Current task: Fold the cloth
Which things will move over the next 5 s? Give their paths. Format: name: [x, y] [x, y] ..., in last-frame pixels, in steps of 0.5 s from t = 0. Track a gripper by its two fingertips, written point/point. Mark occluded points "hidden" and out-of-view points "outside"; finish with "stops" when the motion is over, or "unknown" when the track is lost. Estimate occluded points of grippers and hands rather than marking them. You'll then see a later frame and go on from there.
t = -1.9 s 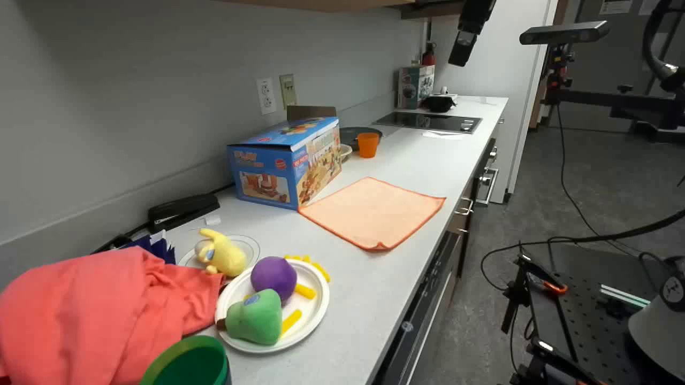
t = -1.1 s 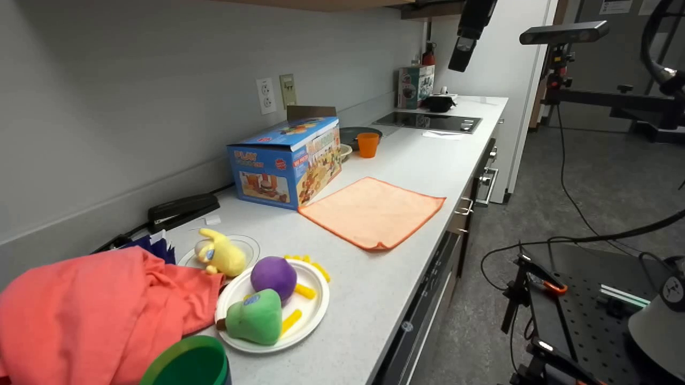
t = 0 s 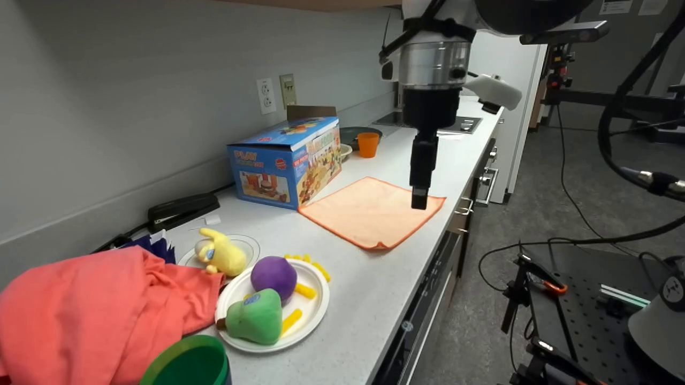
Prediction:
orange cloth: [371, 212] [371, 212] [371, 212] [371, 212] [371, 212] [371, 214] [370, 219] stops
gripper: [423, 182]/[419, 205] [416, 191]/[413, 215] [416, 204]/[413, 229] [404, 228]/[402, 254] [388, 241]/[388, 270] [375, 246]/[375, 270] [367, 252]/[367, 260] [366, 260]/[366, 261] [357, 226]/[357, 226] [363, 198]/[363, 198] [362, 190]/[362, 191]

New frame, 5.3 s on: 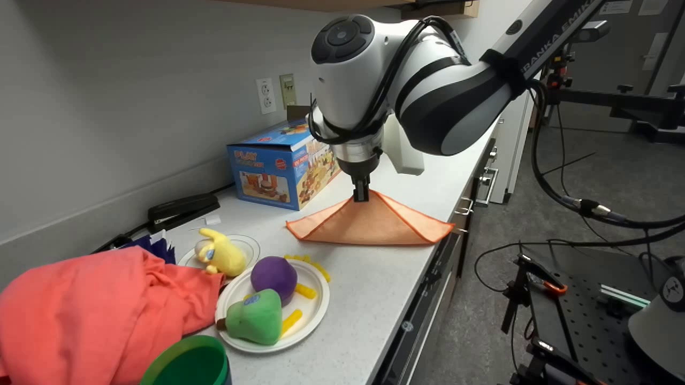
gripper: [361, 190]/[361, 191] [364, 186]/[364, 187] [371, 168]/[371, 169] [371, 165]/[369, 177] [368, 125]/[362, 155] [393, 105]/[379, 137] [400, 111]/[382, 141] [411, 133]/[392, 161] [437, 146]/[416, 170] [456, 158]/[436, 181] [454, 162]/[434, 184]

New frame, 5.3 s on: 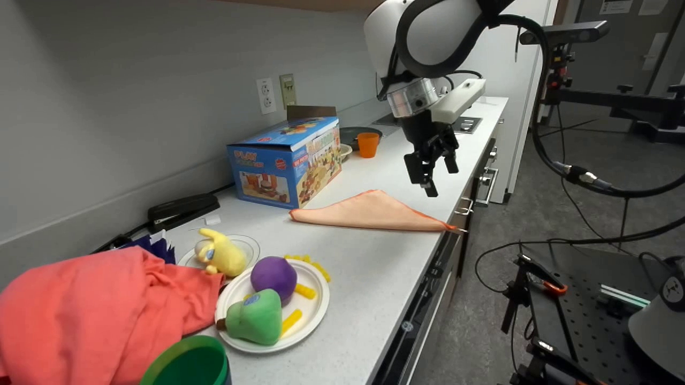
orange cloth: [374, 213] [374, 213] [374, 213] [374, 213] [374, 213] [374, 213] [374, 213] [374, 213] [374, 213] [369, 214] [357, 211]
gripper: [452, 171]/[433, 194] [460, 191]/[445, 211] [469, 201]/[458, 221] [470, 207]/[459, 228] [466, 211]/[456, 229] [458, 216]/[449, 234] [453, 226]/[448, 236] [450, 230]/[449, 230] [456, 215]/[455, 215] [431, 222]/[431, 223] [405, 227]/[405, 228]

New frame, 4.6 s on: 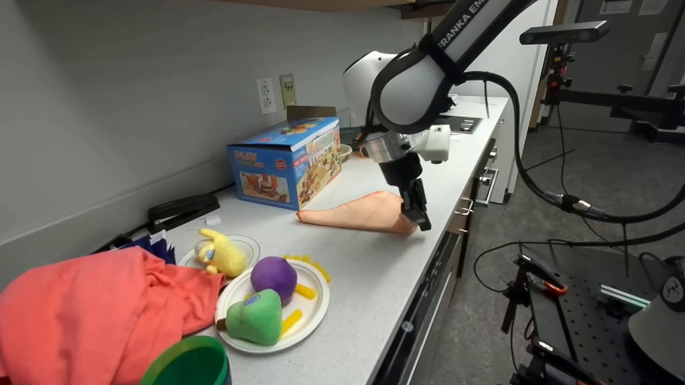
orange cloth: [367, 214] [354, 211] [350, 211] [348, 210] [345, 209] [342, 208] stops
gripper: [426, 226]/[426, 227] [400, 224]/[400, 225] [396, 206]/[396, 206] [387, 198]/[387, 199] [367, 196]/[367, 197] [348, 197]/[347, 198] [337, 199]/[336, 200] [333, 196]/[329, 204] [335, 186]/[325, 210] [338, 187]/[328, 215] [339, 178]/[327, 203]

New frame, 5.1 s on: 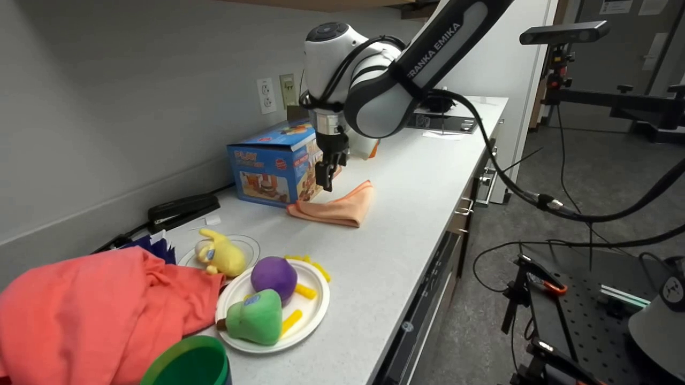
orange cloth: [339, 209] [339, 209] [339, 209] [339, 209] [342, 207] [344, 205] [342, 202] [338, 203] [335, 206] [331, 205] [328, 200]
gripper: [341, 165]/[328, 189] [362, 149]/[344, 168] [378, 156]/[356, 171] [385, 173]/[363, 185] [380, 182]/[364, 190] [373, 184]/[371, 185] [359, 166]/[358, 166] [329, 167]/[329, 167] [320, 203]/[319, 203] [304, 199]/[304, 199] [305, 195]/[303, 197]

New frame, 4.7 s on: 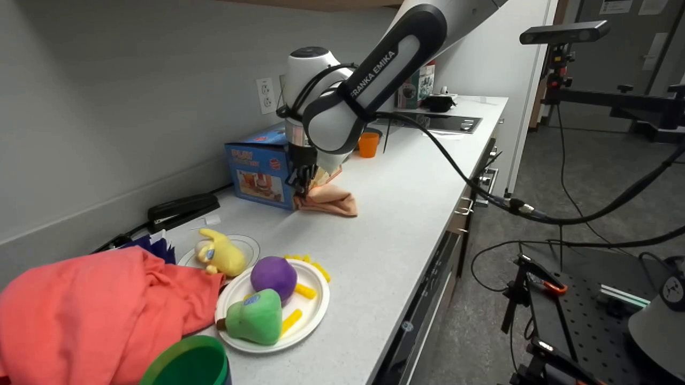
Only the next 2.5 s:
gripper: [303, 194]/[302, 195] [307, 192]/[300, 200] [307, 168]/[289, 185] [308, 146]/[286, 162] [314, 166]/[290, 182] [311, 156]/[287, 173]

